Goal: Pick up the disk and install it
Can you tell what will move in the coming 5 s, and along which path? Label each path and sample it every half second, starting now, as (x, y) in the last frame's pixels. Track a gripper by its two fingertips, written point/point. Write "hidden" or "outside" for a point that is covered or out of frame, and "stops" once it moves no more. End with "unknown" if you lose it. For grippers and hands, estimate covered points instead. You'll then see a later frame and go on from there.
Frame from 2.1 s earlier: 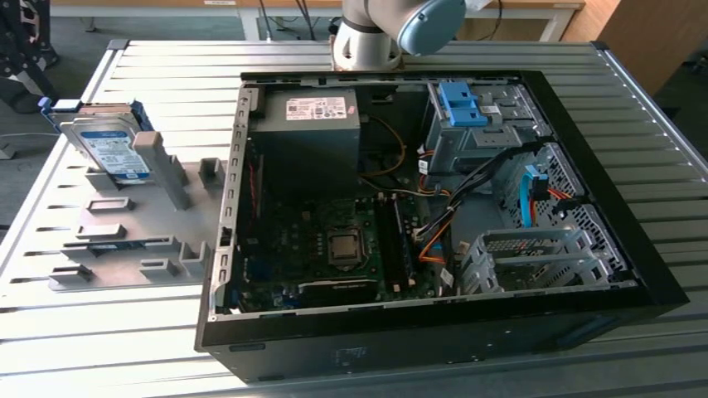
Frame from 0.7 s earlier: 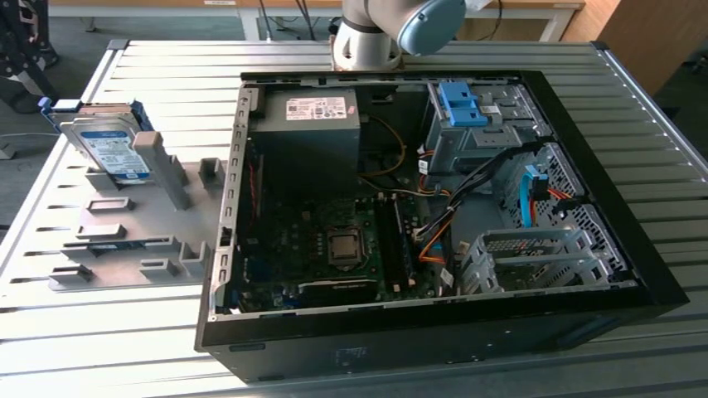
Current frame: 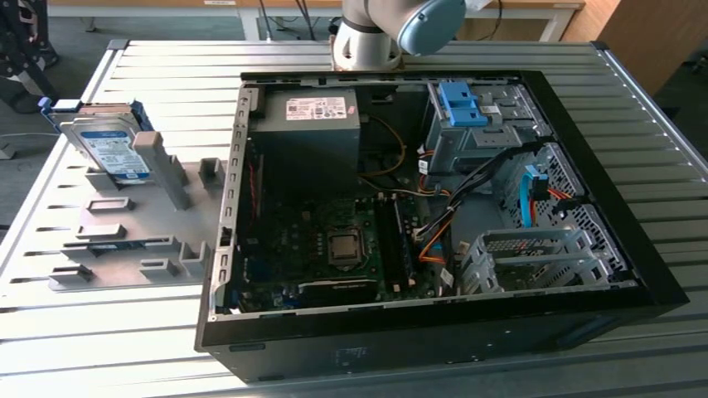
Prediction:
gripper: (45, 95)/(44, 96) (44, 96)/(44, 96) (44, 96)/(44, 96) (49, 96)/(48, 97) (52, 98)/(52, 98) (54, 95)/(53, 96) (60, 89)/(52, 99) (62, 87)/(50, 105) (63, 88)/(51, 109) (65, 93)/(52, 114) (68, 94)/(54, 118)

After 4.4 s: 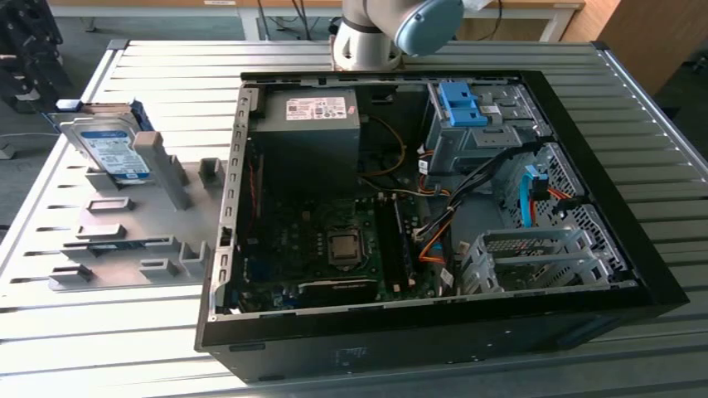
gripper: (64, 92)/(52, 113) (67, 94)/(53, 118) (70, 95)/(56, 118) (69, 97)/(55, 120) (71, 100)/(57, 123) (71, 101)/(58, 125) (72, 102)/(59, 126) (75, 106)/(61, 129) (77, 109)/(64, 133) stops

